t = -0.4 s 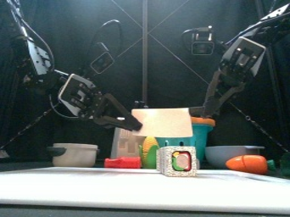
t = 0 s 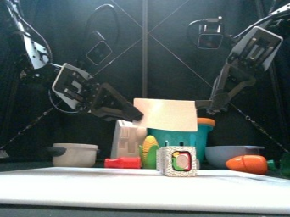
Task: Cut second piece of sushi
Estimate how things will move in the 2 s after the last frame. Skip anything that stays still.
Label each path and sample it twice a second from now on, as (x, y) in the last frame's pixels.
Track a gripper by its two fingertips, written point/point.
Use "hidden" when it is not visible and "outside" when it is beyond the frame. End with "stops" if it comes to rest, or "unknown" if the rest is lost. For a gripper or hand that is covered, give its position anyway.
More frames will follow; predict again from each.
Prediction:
toy cleaver: (169, 114) (173, 125) (174, 130) (172, 145) (171, 154)
left gripper: (142, 116)/(140, 115) (145, 129)/(143, 127) (145, 134)/(143, 132) (142, 151)/(140, 149) (140, 161)/(138, 159)
right gripper: (211, 112)/(213, 109) (217, 123)/(217, 121) (218, 128)/(219, 125) (218, 142)/(219, 139) (218, 150)/(218, 147)

